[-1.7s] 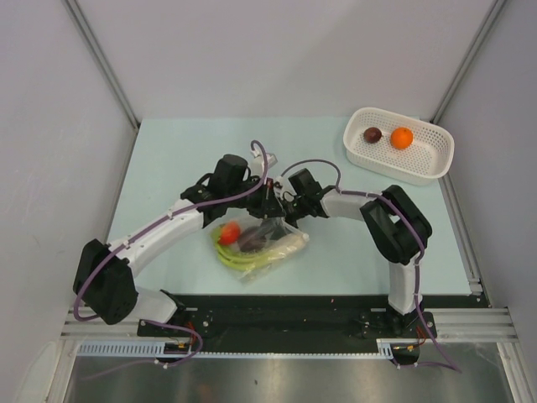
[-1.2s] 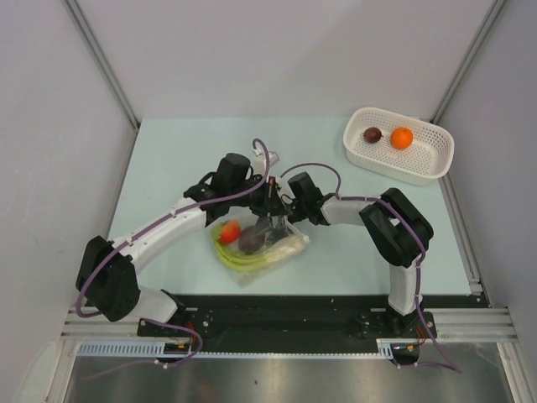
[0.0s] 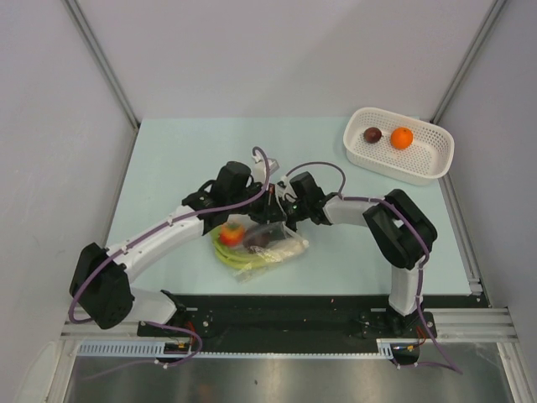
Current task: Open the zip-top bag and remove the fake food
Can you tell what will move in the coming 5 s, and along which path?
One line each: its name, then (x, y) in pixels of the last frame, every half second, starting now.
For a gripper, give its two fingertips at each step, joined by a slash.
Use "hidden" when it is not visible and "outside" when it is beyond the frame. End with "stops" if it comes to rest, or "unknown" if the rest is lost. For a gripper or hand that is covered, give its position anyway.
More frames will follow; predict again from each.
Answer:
clear zip-top bag: (258, 243) (257, 241) (256, 239) (253, 240) (251, 241) (252, 229) (253, 222) (253, 222) (251, 222) (254, 221) (261, 221)
large dark purple fruit: (257, 238) (271, 227) (298, 203) (348, 175) (413, 152) (420, 141) (424, 138) (424, 143) stops
red apple: (232, 233) (235, 237) (231, 237) (225, 237) (222, 237) (223, 226) (224, 219) (224, 218) (225, 217) (230, 217) (238, 215)
green celery stalk: (258, 251) (256, 252) (254, 254) (251, 254) (249, 252) (251, 240) (252, 234) (252, 233) (251, 233) (253, 234) (257, 236)
robot's left gripper: (286, 217)/(286, 217) (276, 216)/(276, 216) (274, 222)/(274, 222) (274, 222)/(274, 222) (273, 212)/(273, 212) (276, 197)/(276, 197) (277, 191)/(277, 191) (278, 189)/(278, 189) (274, 196)/(274, 196) (273, 199)/(273, 199) (284, 208)/(284, 208)
robot's right gripper: (256, 233)/(267, 238) (268, 232)/(279, 237) (291, 204)/(301, 211) (365, 163)/(371, 177) (418, 145)/(422, 160) (431, 126)/(436, 141) (426, 139)/(434, 152) (423, 137)/(435, 156) (415, 146)/(430, 166) (346, 159)/(363, 171) (276, 198)/(282, 200)

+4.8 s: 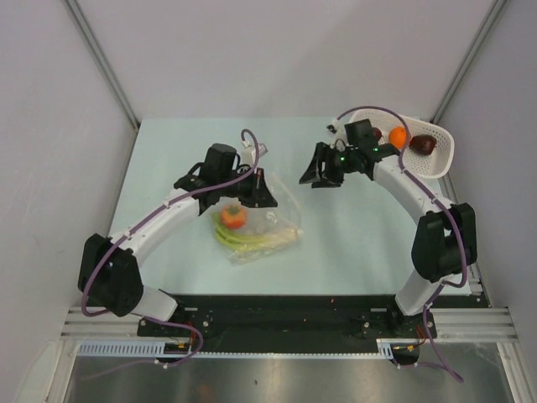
clear zip-top bag: (256, 221) (266, 221) (273, 228) (276, 237) (274, 247) (271, 253) (267, 259) (267, 261) (265, 261) (266, 254) (269, 251)
red apple: (233, 217) (243, 214) (252, 219) (259, 231) (258, 246) (253, 255) (248, 261) (246, 261) (244, 260) (243, 249) (250, 251)
green celery stalk: (254, 236) (260, 237) (272, 239) (276, 246) (273, 257) (271, 267) (268, 273) (268, 274) (267, 272) (266, 266) (269, 266)
robot's left gripper: (277, 204)/(277, 204) (285, 208)/(285, 208) (294, 207)/(294, 207) (307, 215)/(307, 215) (308, 218)/(308, 218) (303, 219)/(303, 219) (297, 220)/(297, 220) (297, 224)/(297, 224) (289, 221)/(289, 221) (294, 219)/(294, 219) (307, 218)/(307, 218)
robot's right gripper: (302, 181)/(313, 185) (273, 207)/(278, 209) (269, 224)/(275, 228) (266, 223)/(277, 232) (261, 230)/(274, 241) (255, 244)/(269, 253) (251, 254)/(264, 261) (257, 258)/(259, 260) (270, 239)/(270, 239) (256, 247)/(260, 250) (249, 241)/(261, 251)

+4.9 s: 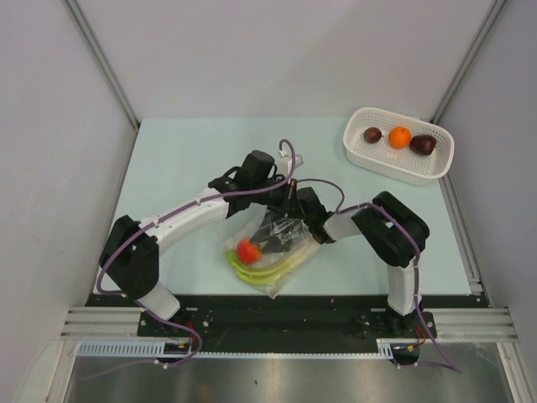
clear zip-top bag: (269, 251) (269, 252) (270, 255) (271, 258) (262, 261) (256, 263) (254, 258) (255, 238) (260, 228) stops
red apple: (249, 250) (256, 255) (260, 261) (262, 264) (275, 239) (302, 205) (379, 147) (387, 140) (375, 149) (373, 151) hidden
green celery stalk: (269, 265) (269, 267) (271, 270) (273, 272) (265, 274) (258, 274) (257, 271) (258, 251) (262, 240) stops
robot's left gripper: (306, 217)/(306, 217) (305, 221)/(305, 221) (303, 223)/(303, 223) (298, 223)/(298, 223) (286, 233)/(286, 233) (277, 230)/(277, 230) (277, 222)/(277, 222) (281, 204)/(281, 204) (288, 196)/(288, 196) (287, 201)/(287, 201) (284, 208)/(284, 208)
robot's right gripper: (250, 243)/(261, 251) (248, 244)/(261, 254) (251, 252)/(263, 259) (255, 256)/(265, 262) (264, 230)/(274, 238) (296, 195)/(305, 205) (381, 133)/(388, 148) (389, 130)/(399, 144) (371, 140)/(383, 154) (372, 144)/(390, 161) (320, 163)/(335, 168)

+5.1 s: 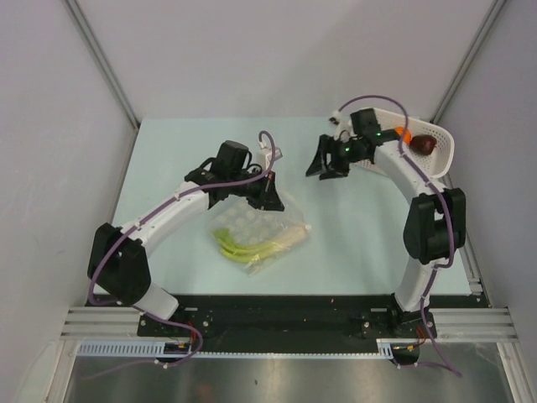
clear zip-top bag: (259, 231) (257, 232) (250, 230) (249, 229) (249, 220) (247, 213) (249, 211) (261, 214) (267, 221) (266, 227) (263, 214)
green celery stalk: (261, 243) (259, 244) (249, 241) (247, 240) (247, 231) (245, 223) (243, 222) (258, 225) (263, 231) (262, 236) (259, 226)
robot's left gripper: (284, 208)/(284, 208) (282, 208)/(282, 208) (277, 204)/(277, 204) (281, 203)/(281, 203) (282, 197)/(282, 197) (279, 188)/(279, 188) (277, 184)/(277, 184) (283, 200)/(283, 200) (294, 205)/(294, 205) (293, 207)/(293, 207) (262, 204)/(281, 213)
robot's right gripper: (309, 174)/(321, 177) (285, 217)/(290, 218) (279, 234)/(287, 235) (277, 238)/(290, 239) (272, 232)/(284, 237) (265, 225)/(278, 234) (259, 218)/(270, 231) (268, 225)/(283, 236) (272, 222)/(285, 231) (274, 251)/(286, 256) (271, 235)/(277, 239)

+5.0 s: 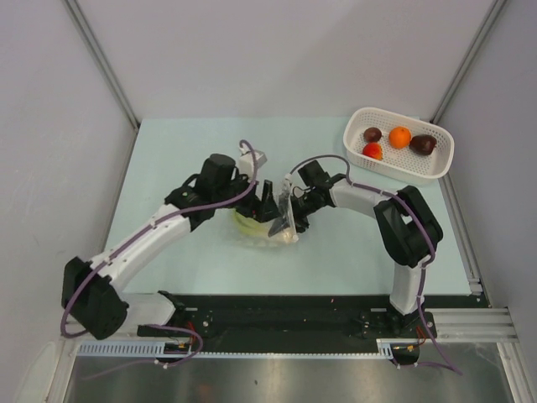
clear zip-top bag: (263, 215) (264, 195) (264, 189) (266, 185) (256, 192) (245, 194) (240, 191) (236, 187) stops
green celery stalk: (259, 227) (262, 202) (262, 195) (263, 190) (269, 195) (291, 188) (334, 167) (378, 146) (396, 143) (407, 144) (411, 148)
orange: (399, 138) (399, 138) (399, 138) (399, 138) (399, 138) (399, 138) (399, 138) (399, 138) (405, 136) (413, 134) (419, 137)
small dark plum: (373, 135) (373, 135) (373, 135) (373, 135) (373, 135) (373, 135) (373, 135) (373, 135) (374, 134) (376, 132) (383, 132)
robot's left gripper: (262, 204)/(281, 213) (227, 223)/(244, 212) (233, 216)/(244, 202) (239, 200)/(239, 200) (233, 202)/(233, 202) (207, 194)/(207, 194) (203, 188)/(203, 188) (195, 194)/(209, 186) (191, 190)/(211, 182) (192, 199)/(213, 192) (200, 205)/(223, 200)
robot's right gripper: (271, 235)/(277, 239) (270, 212)/(276, 216) (268, 209)/(273, 214) (271, 204)/(276, 209) (277, 208)/(283, 211) (295, 222)/(301, 224) (339, 203)/(345, 207) (384, 158)/(389, 165) (401, 159)/(407, 164) (413, 161)/(423, 164) (429, 150)/(457, 157)

